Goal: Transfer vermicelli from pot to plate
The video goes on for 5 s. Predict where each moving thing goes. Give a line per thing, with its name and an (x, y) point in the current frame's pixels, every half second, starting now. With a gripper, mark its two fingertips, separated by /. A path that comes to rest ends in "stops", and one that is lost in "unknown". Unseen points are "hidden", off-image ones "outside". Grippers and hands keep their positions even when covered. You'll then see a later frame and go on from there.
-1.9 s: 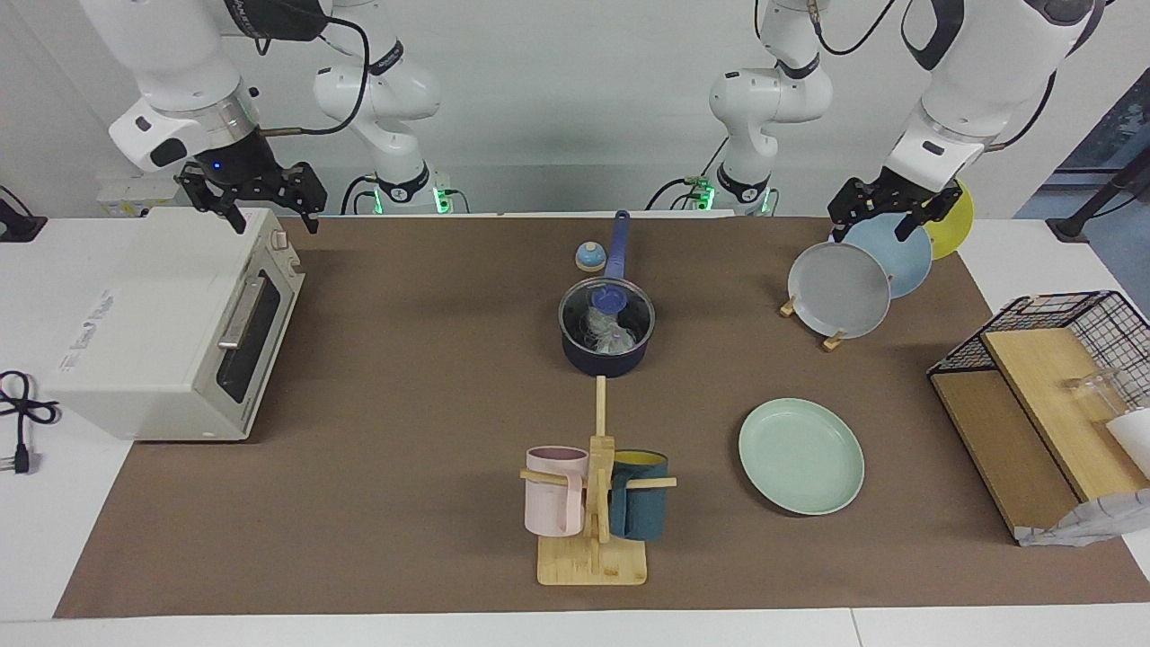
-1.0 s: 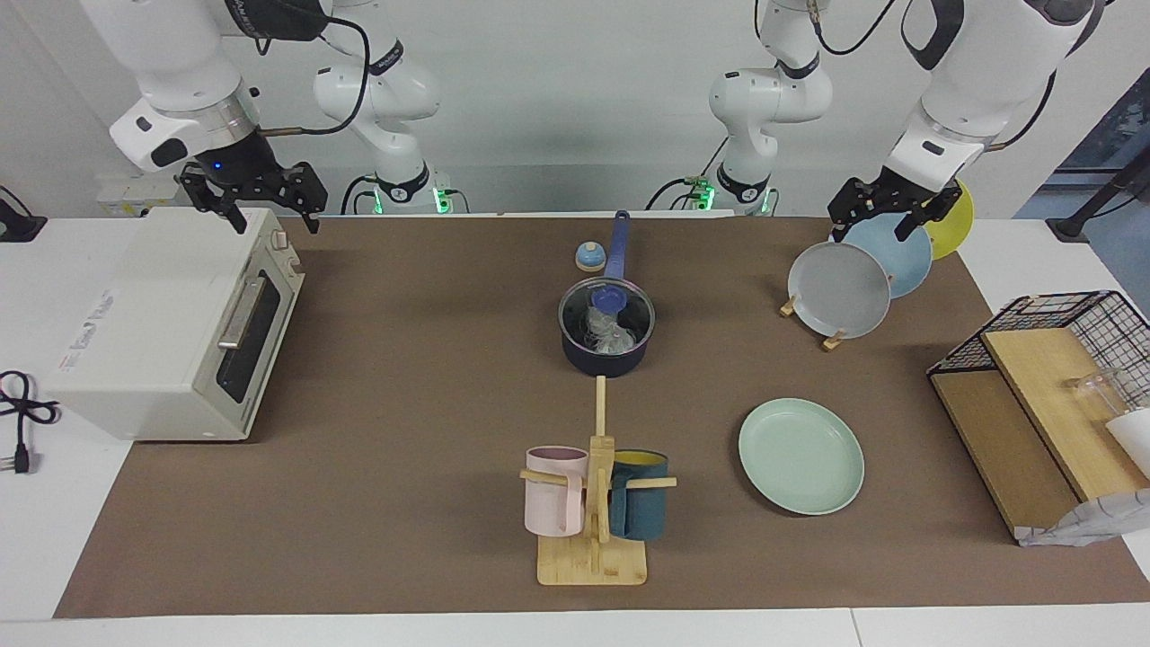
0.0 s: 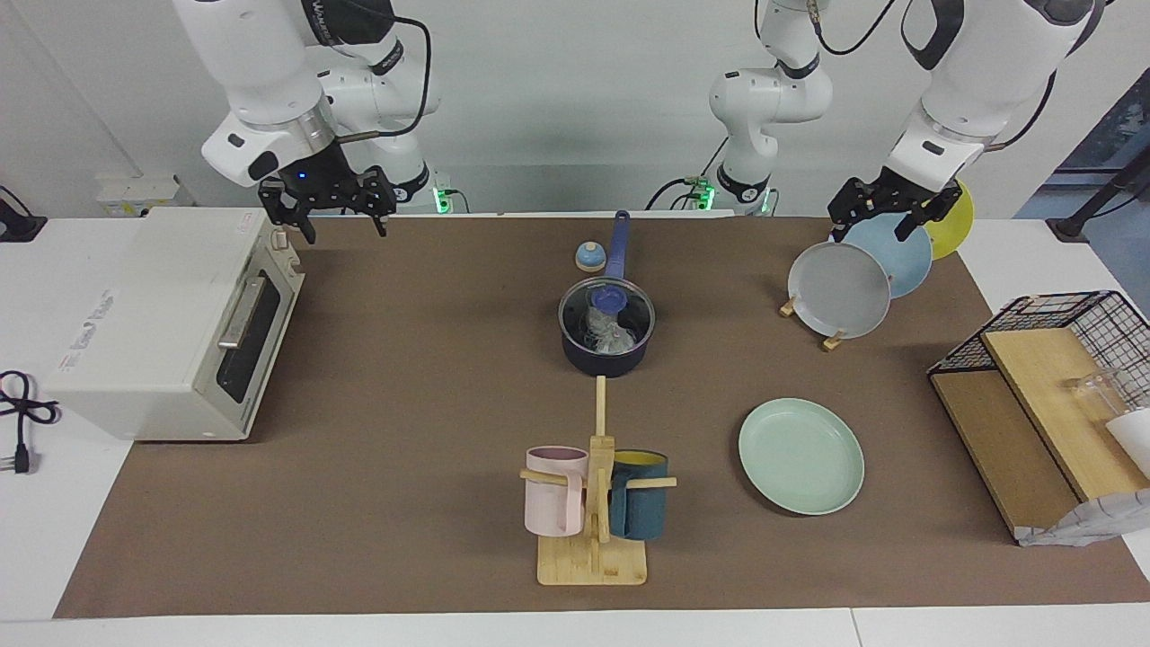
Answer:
robot's right gripper: (314, 239)/(379, 232) (410, 253)/(473, 250) (539, 268)/(598, 267) (561, 284)/(617, 282) (575, 295)/(627, 291) (583, 301)/(633, 299) (581, 303)/(629, 301) (583, 305)/(627, 304) (586, 307)/(626, 305) stops

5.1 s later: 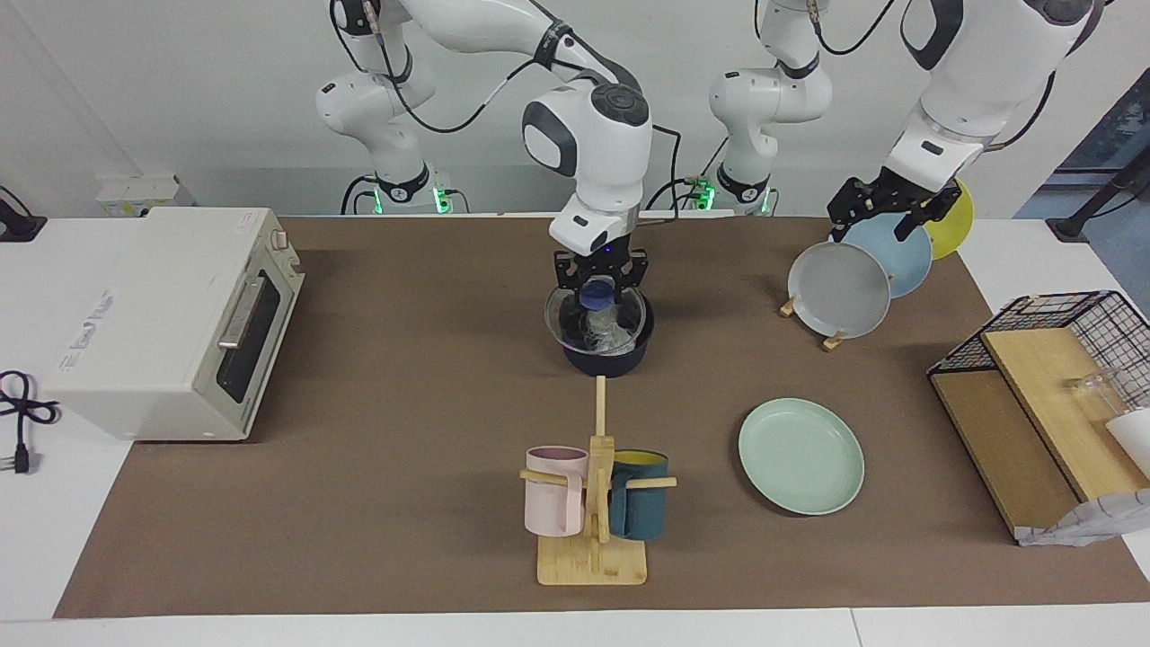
glass lid with blue knob: (595, 318) (512, 342) (416, 368) (378, 380) stops
white vermicelli bundle: (609, 331) (609, 331) (609, 331) (609, 331) (609, 331) (609, 331) (609, 331) (609, 331) (612, 332) (649, 324) (762, 332)
robot's left gripper: (841, 238)/(900, 235) (836, 237)/(895, 236) (746, 252)/(804, 249) (625, 289)/(677, 288) (595, 317)/(643, 316) (589, 317)/(636, 315) (581, 324)/(626, 323) (590, 329)/(615, 328) (604, 323)/(611, 323) (645, 289)/(654, 288) (774, 312)/(782, 311)
robot's right gripper: (578, 302)/(614, 301) (492, 328)/(532, 323) (373, 363)/(415, 356) (364, 377)/(402, 369) (346, 376)/(383, 370) (342, 376)/(391, 367) (325, 364)/(381, 354) (281, 292)/(349, 285) (272, 260)/(342, 254) (270, 252)/(340, 245) (263, 246)/(333, 240)

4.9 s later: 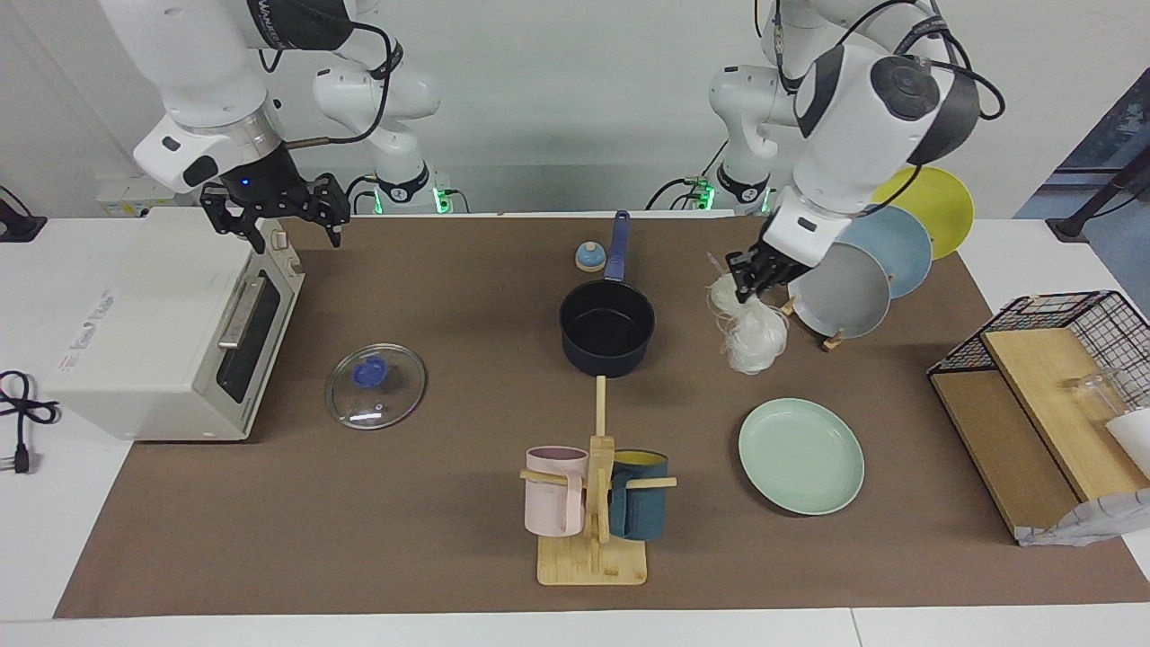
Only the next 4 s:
white vermicelli bundle: (749, 327) (795, 349) (812, 434) (811, 456) stops
robot's left gripper: (741, 300)/(750, 299) (825, 354)/(833, 353) (815, 417)/(823, 416) (801, 440)/(809, 440) (802, 419)/(837, 418) (841, 328)/(898, 327) (845, 245)/(904, 244) (841, 238)/(899, 236) (843, 227)/(902, 225)

